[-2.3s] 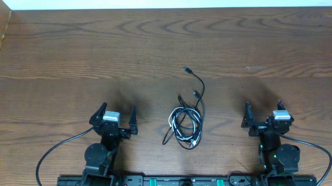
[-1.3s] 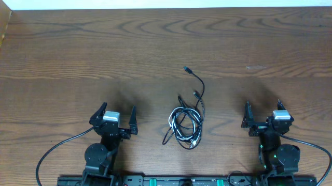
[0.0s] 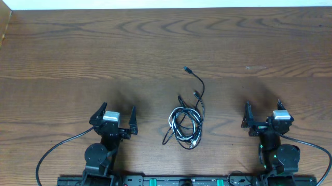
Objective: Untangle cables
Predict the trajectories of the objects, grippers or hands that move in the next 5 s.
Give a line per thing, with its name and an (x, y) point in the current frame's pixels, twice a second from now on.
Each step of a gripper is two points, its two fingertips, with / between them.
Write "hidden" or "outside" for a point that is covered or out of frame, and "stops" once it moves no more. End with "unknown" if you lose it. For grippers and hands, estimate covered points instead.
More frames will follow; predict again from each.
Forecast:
robot's left gripper: (106, 103)/(134, 108) (106, 103)/(134, 108) (106, 103)/(134, 108) (106, 103)/(134, 108) (106, 103)/(134, 108) (106, 103)/(134, 108) (106, 103)/(134, 108) (107, 102)/(134, 107) (108, 93)/(135, 98) (109, 88)/(136, 93) (108, 84)/(136, 88)

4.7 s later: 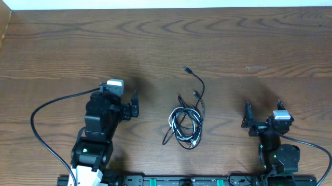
robot's left gripper: (109, 87)/(136, 91) (108, 82)/(136, 86) (110, 80)/(137, 84) (108, 80)/(134, 83) (108, 82)/(135, 85) (108, 83)/(135, 86) (108, 83)/(135, 86) (108, 83)/(135, 86) (108, 83)/(135, 86) (108, 84)/(135, 87) (111, 88)/(136, 91)

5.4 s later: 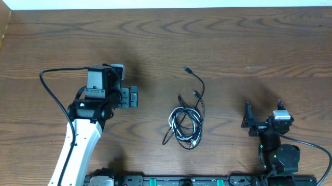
black cable: (188, 118) (188, 118) (188, 118) (188, 118) (188, 118) (188, 118) (188, 118) (187, 118) (186, 115) (186, 113) (185, 103)
white cable: (185, 125) (185, 125) (185, 125) (185, 125) (185, 125) (185, 125) (185, 125) (185, 126) (185, 123) (184, 120) (184, 109)
robot's left gripper: (111, 88)/(136, 91) (121, 94)/(145, 99) (138, 96)/(160, 107) (150, 100)/(171, 114) (162, 110)/(182, 124) (163, 112)/(183, 125) (164, 111)/(184, 123) (168, 113)/(180, 120) (174, 116)/(175, 117) (174, 116)/(175, 116) (172, 98)/(173, 99)

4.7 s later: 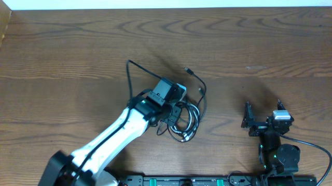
black cable: (186, 112) (186, 102) (187, 100) (193, 100) (199, 101) (203, 102) (207, 105) (207, 111) (199, 111) (204, 111) (208, 110)
white cable: (184, 119) (184, 108) (185, 104) (191, 101) (196, 101) (201, 102) (206, 106) (204, 111) (196, 109) (203, 108) (208, 107)
robot's left gripper: (175, 111)/(176, 111) (171, 96)/(172, 97) (172, 95)/(173, 95) (182, 94)/(182, 95) (185, 97)/(185, 98) (189, 91)/(190, 92) (194, 97)/(195, 98) (198, 106)/(199, 107) (186, 102)/(186, 103) (195, 100)/(195, 102) (199, 97)/(199, 99)
robot's right gripper: (247, 104)/(276, 103) (247, 104)/(276, 103) (247, 104)/(276, 103) (247, 104)/(277, 103) (255, 102)/(285, 104) (247, 101)/(278, 98) (236, 107)/(263, 98) (223, 109)/(239, 90) (224, 109)/(234, 96) (223, 111)/(231, 100) (220, 111)/(226, 102)

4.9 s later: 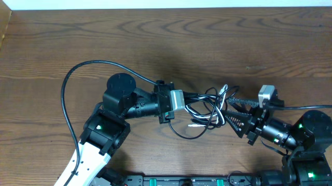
black cable: (208, 111) (210, 109) (212, 107) (216, 101) (217, 97) (209, 100) (197, 105) (191, 106) (189, 103) stops
white cable: (208, 107) (209, 105) (211, 103) (218, 98) (220, 94) (208, 96) (189, 101) (182, 102) (179, 98) stops
robot's left gripper: (199, 98)/(199, 99) (203, 90)/(203, 91) (207, 91)/(207, 92) (202, 86)/(202, 88) (195, 84)/(195, 85) (194, 85)/(195, 86) (187, 84)/(187, 85) (180, 87)/(184, 90) (179, 82)/(188, 93) (166, 85)/(178, 94) (162, 101)/(172, 112)
robot's right gripper: (221, 111)/(227, 102) (218, 112)/(222, 103) (219, 104)/(219, 104) (227, 97)/(227, 97) (243, 90)/(243, 90) (230, 90)/(232, 89) (220, 101)/(234, 95) (219, 100)/(233, 95) (219, 100)/(234, 94) (215, 103)/(229, 101) (209, 96)/(223, 94)

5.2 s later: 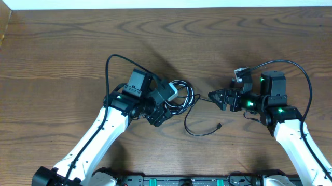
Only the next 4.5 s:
black cable: (189, 102) (189, 102) (189, 101) (192, 99) (197, 91) (201, 83) (208, 85) (217, 93) (221, 96) (218, 90)
white cable: (178, 98) (178, 98) (179, 98) (182, 94) (189, 85) (196, 78) (204, 79) (212, 84) (215, 88) (211, 83)
robot's left gripper: (162, 101)/(172, 116) (181, 102)/(188, 118) (185, 104)/(191, 117) (187, 107)/(188, 108) (192, 92)/(193, 93) (195, 87)/(195, 88) (207, 93)/(207, 94) (216, 99)/(217, 100) (216, 98)/(216, 99) (210, 87)/(211, 88)
robot's right gripper: (209, 94)/(223, 93) (209, 94)/(223, 93) (209, 95)/(223, 93) (209, 95)/(223, 93) (207, 97)/(219, 95) (205, 95)/(214, 91) (205, 92)/(214, 89) (209, 90)/(220, 91) (211, 95)/(223, 97) (205, 98)/(215, 96)

